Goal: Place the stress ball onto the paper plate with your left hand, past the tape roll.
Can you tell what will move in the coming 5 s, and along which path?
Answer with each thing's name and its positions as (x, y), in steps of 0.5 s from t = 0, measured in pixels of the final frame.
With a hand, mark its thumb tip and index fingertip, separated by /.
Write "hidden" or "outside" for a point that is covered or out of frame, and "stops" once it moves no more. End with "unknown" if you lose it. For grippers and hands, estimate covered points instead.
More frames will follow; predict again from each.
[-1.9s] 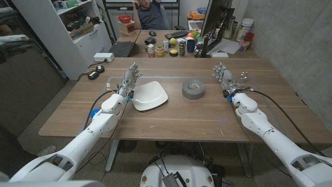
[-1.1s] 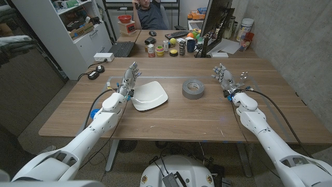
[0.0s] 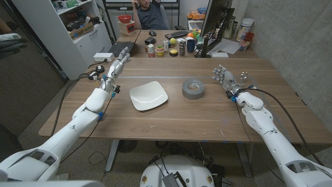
left robot hand: (130, 60)/(127, 48) (125, 56)/(122, 44) (118, 60)/(116, 43) (113, 70)/(114, 48) (111, 79)/(114, 60) (109, 89)/(115, 71) (107, 97)/(114, 81) (105, 105)/(114, 90) (103, 114)/(112, 98) (99, 119)/(109, 104) (96, 122)/(107, 106)
right robot hand: (212, 77)/(215, 69) (209, 79)/(211, 71) (206, 78)/(208, 70) (203, 76)/(204, 68) (203, 75)/(204, 66) (203, 74)/(203, 65) stops

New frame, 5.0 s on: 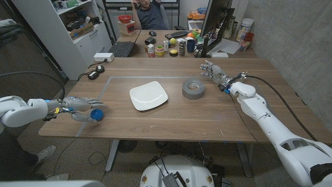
blue spiky stress ball: (96, 114) (96, 114) (96, 115) (96, 115) (95, 108) (95, 102) (95, 96) (100, 91) (105, 87) (110, 83) (116, 81)
left robot hand: (96, 122)/(107, 106) (99, 122)/(111, 108) (100, 122)/(113, 110) (99, 120)/(111, 112) (99, 114)/(109, 107) (100, 108)/(107, 103) (101, 102)/(106, 98) (106, 97)/(110, 92) (111, 92)/(115, 87) (116, 88)/(119, 84) (122, 86)/(125, 82)

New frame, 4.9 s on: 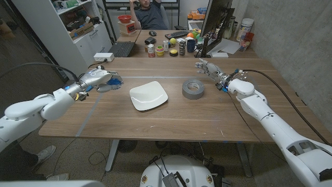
blue spiky stress ball: (114, 81) (119, 79) (125, 78) (131, 78) (136, 78) (138, 81) (139, 86) (140, 89) stops
left robot hand: (120, 86)/(123, 82) (125, 84)/(129, 80) (130, 82)/(134, 79) (135, 81)/(139, 78) (140, 81)/(144, 78) (142, 85)/(145, 82) (143, 90)/(146, 87) (144, 93)/(147, 89) (144, 95)/(149, 90) stops
right robot hand: (197, 72)/(196, 63) (195, 71)/(194, 63) (193, 71)/(192, 63) (189, 71)/(187, 63) (187, 70)/(184, 62) (187, 70)/(184, 62) (188, 69)/(185, 61) stops

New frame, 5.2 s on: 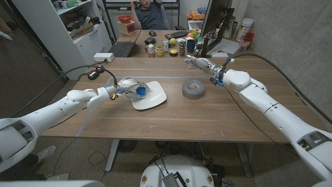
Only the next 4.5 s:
left robot hand: (144, 97)/(150, 89) (143, 98)/(148, 88) (144, 93)/(149, 83) (144, 90)/(148, 78) (144, 87)/(148, 74) (142, 85)/(147, 68) (141, 82)/(146, 62) (141, 80)/(145, 58) (140, 78)/(145, 54) (140, 76)/(145, 51)

